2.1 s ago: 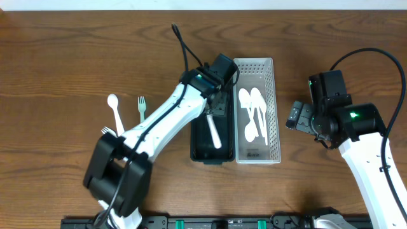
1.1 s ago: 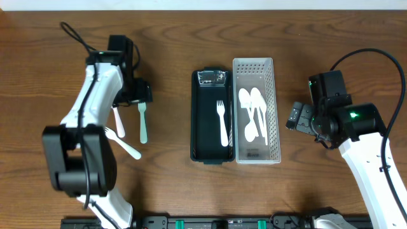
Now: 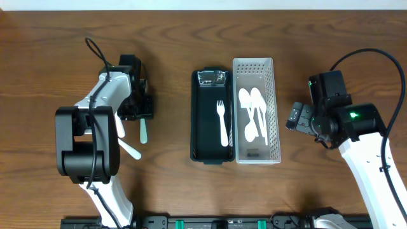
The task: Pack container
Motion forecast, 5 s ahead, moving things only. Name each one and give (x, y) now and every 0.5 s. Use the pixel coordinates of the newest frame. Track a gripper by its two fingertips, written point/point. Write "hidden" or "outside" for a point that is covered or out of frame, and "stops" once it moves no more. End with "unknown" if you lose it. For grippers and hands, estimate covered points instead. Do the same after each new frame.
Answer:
mint green plastic fork: (142, 119) (142, 119) (166, 109) (190, 99) (207, 107) (209, 120) stops
robot's left gripper: (136, 118)/(150, 118) (141, 118)/(145, 118) (142, 116)/(144, 116) (187, 90)/(189, 91) (215, 108)/(217, 108) (206, 108)/(221, 111) (109, 77)/(137, 71) (91, 94)/(114, 86) (101, 103)/(123, 97) stops
robot's right gripper: (296, 118)/(331, 129) (296, 118)/(331, 129) (296, 119)/(331, 130) (323, 117)/(356, 134) stops

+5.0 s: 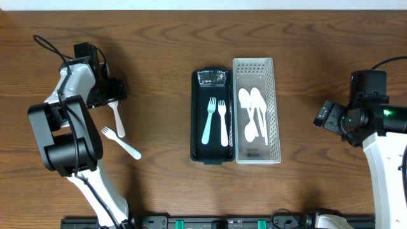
white plastic spoon: (116, 114) (119, 114) (121, 114) (148, 94) (210, 116) (214, 131) stops
robot's left gripper: (102, 102)/(123, 97) (108, 102)/(117, 100) (110, 105)/(118, 103) (141, 68)/(151, 67) (210, 91)/(220, 93) (212, 110)/(224, 113) (185, 89)/(206, 91) (84, 107)/(108, 88) (100, 138)/(118, 117) (106, 141)/(124, 122) (107, 140)/(121, 124)

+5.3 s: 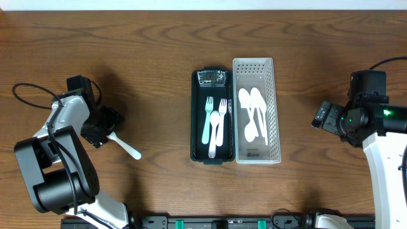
white plastic fork: (121, 143) (121, 143) (121, 143) (121, 143) (133, 127) (174, 113) (208, 120) (204, 128) stops
robot's left gripper: (105, 141)/(120, 125) (105, 143)/(120, 128) (107, 140)/(117, 130) (110, 137)/(114, 132) (114, 132)/(118, 128) (176, 89)/(183, 88) (209, 104)/(215, 104) (202, 107)/(222, 110) (161, 69)/(194, 72) (106, 67)/(141, 60) (92, 101)/(129, 91)
robot's right gripper: (320, 119)/(354, 135) (320, 119)/(354, 135) (320, 119)/(354, 135) (320, 119)/(354, 135) (320, 119)/(354, 135) (320, 119)/(354, 134) (320, 119)/(354, 134) (320, 118)/(354, 133) (290, 76)/(325, 78) (280, 54)/(317, 51) (305, 95)/(345, 98)

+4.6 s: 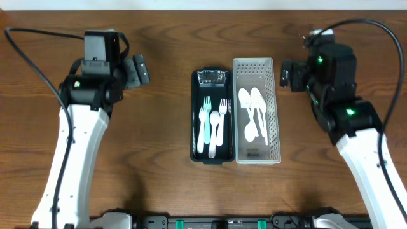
robot's left gripper: (104, 73)/(139, 65) (93, 119)/(130, 109) (92, 151)/(127, 141) (92, 157)/(127, 147) (92, 157)/(127, 147) (92, 157)/(127, 147) (92, 157)/(127, 147) (92, 157)/(127, 147) (87, 163)/(123, 153) (94, 134)/(130, 128) (100, 133)/(134, 129)
robot's right gripper: (285, 60)/(322, 58) (308, 119)/(346, 123) (309, 138)/(346, 143) (309, 143)/(346, 148) (306, 143)/(342, 146) (298, 127)/(332, 127) stops

